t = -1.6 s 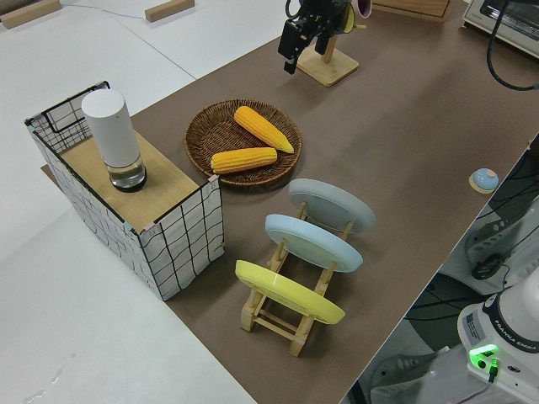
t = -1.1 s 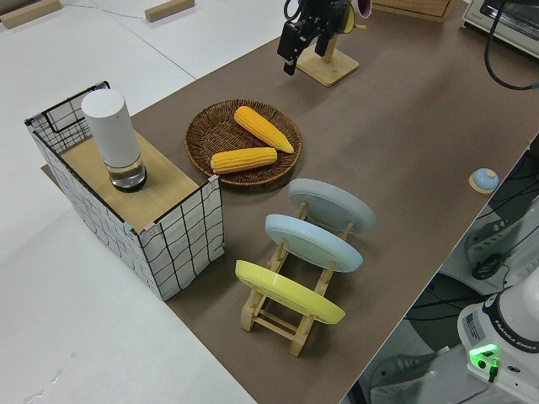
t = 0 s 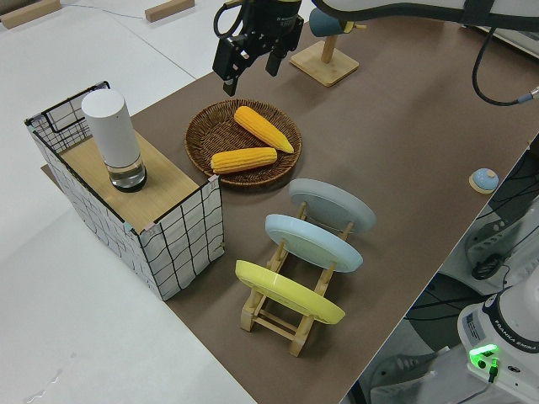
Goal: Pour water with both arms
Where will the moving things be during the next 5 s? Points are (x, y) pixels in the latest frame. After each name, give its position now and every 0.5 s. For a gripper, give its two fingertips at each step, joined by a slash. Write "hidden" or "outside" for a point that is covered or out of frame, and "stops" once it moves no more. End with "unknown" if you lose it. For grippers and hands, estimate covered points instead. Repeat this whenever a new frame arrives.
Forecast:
white and clear water bottle: (115, 140) (115, 140) (115, 140) (115, 140) (115, 140) (115, 139) (114, 134) (117, 113) (126, 89) (171, 50) (217, 24)
robot's left gripper: (273, 73)/(234, 91) (231, 110)/(183, 129) (182, 135)/(131, 160) (154, 128)/(107, 156) (143, 135)/(101, 165) (139, 131)/(101, 158) (130, 135)/(101, 154) (125, 118)/(96, 137) (141, 89)/(114, 108) (174, 49)/(148, 68) (226, 12)/(205, 28)
robot's right gripper: outside outside outside outside/(368, 3) outside outside outside outside outside outside outside

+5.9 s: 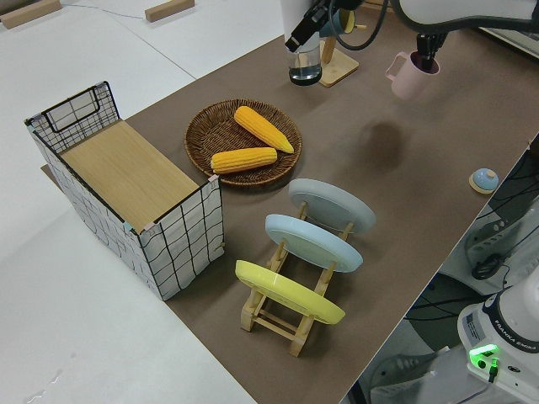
white and clear water bottle: (301, 35) (319, 53) (337, 71) (355, 89) (382, 94) (408, 100) (428, 107) (430, 118) (430, 125) stops
pink mug: (414, 76) (404, 91) (394, 107) (385, 121) stops
robot's left gripper: (306, 33)/(292, 48) (342, 66)/(330, 81) (355, 85)/(344, 100) (358, 90)/(346, 105) (384, 98)/(372, 112) (414, 99)/(402, 113) (432, 109)/(419, 122) (434, 123)/(422, 134) stops
robot's right gripper: (425, 67)/(424, 67) (406, 109)/(404, 110) (400, 114)/(394, 117) (408, 98)/(389, 106) (437, 42)/(415, 48) outside/(437, 5) outside outside outside outside outside

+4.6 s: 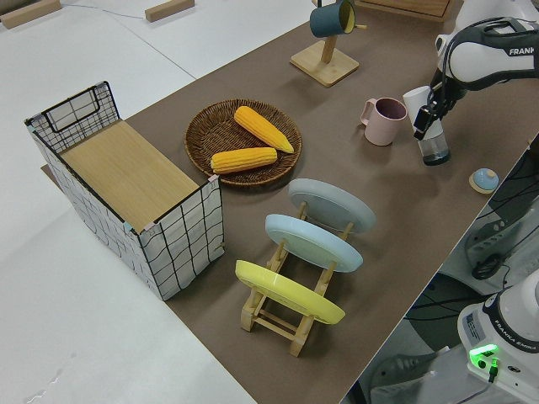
white and clear water bottle: (427, 125) (427, 122) (428, 118) (428, 115) (427, 115) (427, 111) (430, 102) (412, 98) (390, 94) (367, 87) (311, 48)
robot's left gripper: (431, 128)/(418, 139) (433, 124)/(420, 134) (431, 120)/(418, 130) (432, 118)/(419, 128) (432, 118)/(419, 128) (432, 115)/(419, 125) (433, 104)/(421, 115) (436, 110)/(424, 121) (409, 106)/(397, 118) (366, 85)/(355, 98) (315, 11)/(301, 25)

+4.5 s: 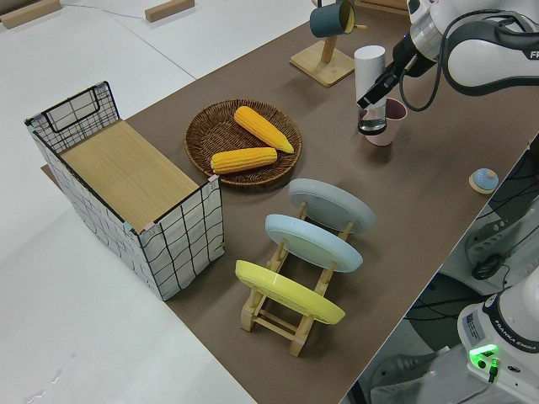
white and clear water bottle: (371, 90) (315, 51) (258, 12) (207, 47) (157, 94) (142, 113) (132, 128) (123, 141) stops
robot's left gripper: (369, 88)/(358, 101) (318, 16)/(305, 30) outside/(248, 11) (211, 14)/(186, 29) (168, 87)/(138, 107) (147, 129)/(118, 148) (140, 139)/(112, 159) (143, 130)/(100, 159) (144, 129)/(99, 158) (169, 126)/(128, 159) (217, 113)/(175, 144)

